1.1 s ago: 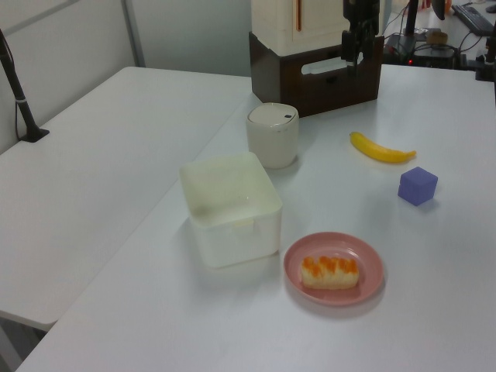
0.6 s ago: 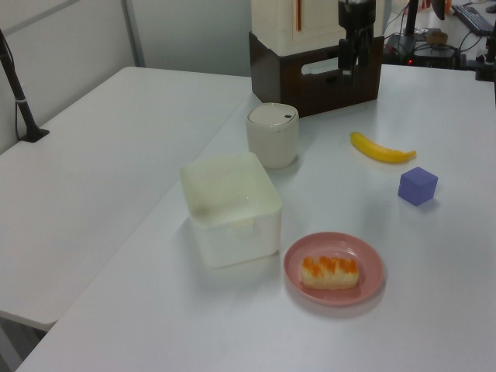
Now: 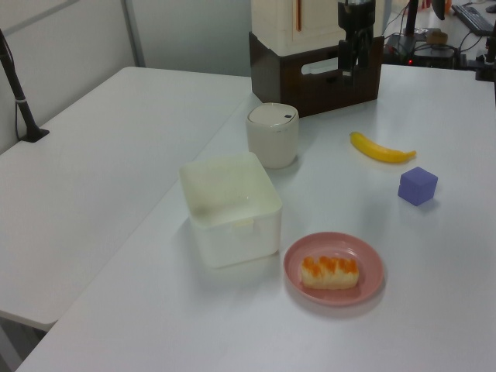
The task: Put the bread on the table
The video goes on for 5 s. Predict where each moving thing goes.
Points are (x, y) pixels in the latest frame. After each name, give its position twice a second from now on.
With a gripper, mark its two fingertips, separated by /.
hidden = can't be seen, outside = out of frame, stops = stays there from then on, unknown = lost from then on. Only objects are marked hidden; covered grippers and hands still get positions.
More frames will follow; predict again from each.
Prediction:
bread with orange topping: (329, 273) (329, 273) (329, 273) (329, 273) (329, 273) (329, 273) (329, 273) (326, 251) (328, 187) (330, 175) (329, 181)
gripper: (364, 68)/(350, 84) (361, 74)/(348, 91) (359, 81)/(350, 94) (353, 90)/(344, 108) (323, 170)/(318, 193) (328, 235)/(326, 265) (326, 250)/(323, 281) (321, 253)/(320, 265) (324, 174)/(323, 181) (334, 160)/(331, 168) (333, 130)/(326, 149)

